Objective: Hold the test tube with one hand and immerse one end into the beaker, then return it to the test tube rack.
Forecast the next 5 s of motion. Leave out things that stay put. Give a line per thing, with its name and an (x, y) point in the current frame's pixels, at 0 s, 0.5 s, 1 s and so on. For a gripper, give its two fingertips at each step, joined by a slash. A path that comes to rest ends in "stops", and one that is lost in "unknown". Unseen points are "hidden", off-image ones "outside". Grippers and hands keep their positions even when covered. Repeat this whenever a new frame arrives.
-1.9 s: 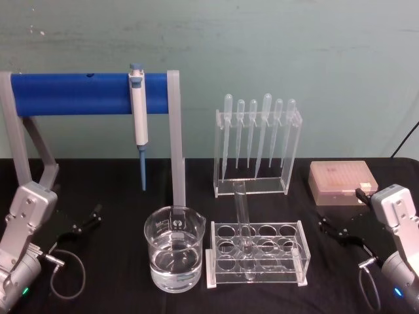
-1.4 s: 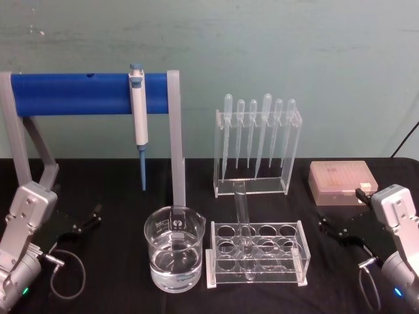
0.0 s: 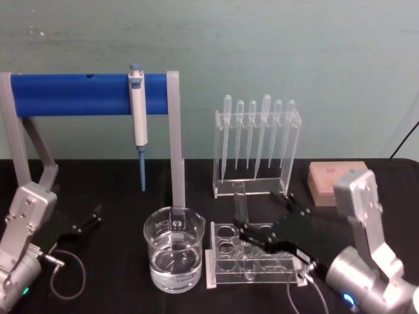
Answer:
glass test tube: (245, 232) (245, 232) (245, 232) (245, 230) (248, 213) (252, 193) (245, 181) (215, 177) (189, 183) (183, 200) (177, 217)
robot's right gripper: (236, 218)/(270, 194) (224, 207)/(255, 186) (223, 210)/(247, 192) (228, 203)/(238, 195) (233, 187)/(240, 182) (244, 154)/(252, 148) (239, 153)/(247, 147) (197, 142)/(205, 135) (168, 149)/(177, 142) (159, 172)/(168, 165) (164, 191)/(172, 184)

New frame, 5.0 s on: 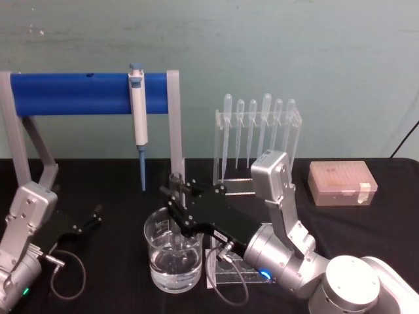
glass test tube: (177, 217) (176, 224) (175, 228) stops
robot's right gripper: (164, 191)/(172, 184) (165, 200)/(172, 193) (163, 206)/(170, 199) stops

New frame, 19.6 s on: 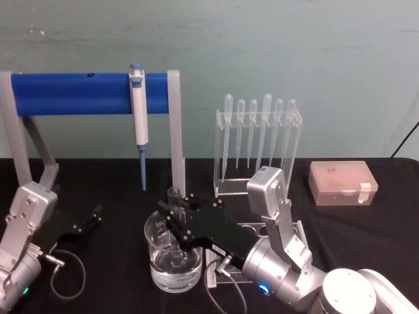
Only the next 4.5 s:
glass test tube: (175, 228) (175, 228) (192, 208) (210, 188) (227, 167) (241, 190) (254, 212) (253, 225) (255, 233) (261, 232)
robot's right gripper: (162, 206)/(170, 198) (162, 206)/(170, 198) (161, 199)/(169, 192) (172, 157)/(181, 149) (219, 142)/(228, 135) (247, 174)/(256, 168) (246, 187)/(254, 181) (243, 205)/(252, 200) (237, 205)/(258, 192) (286, 177)/(327, 157)

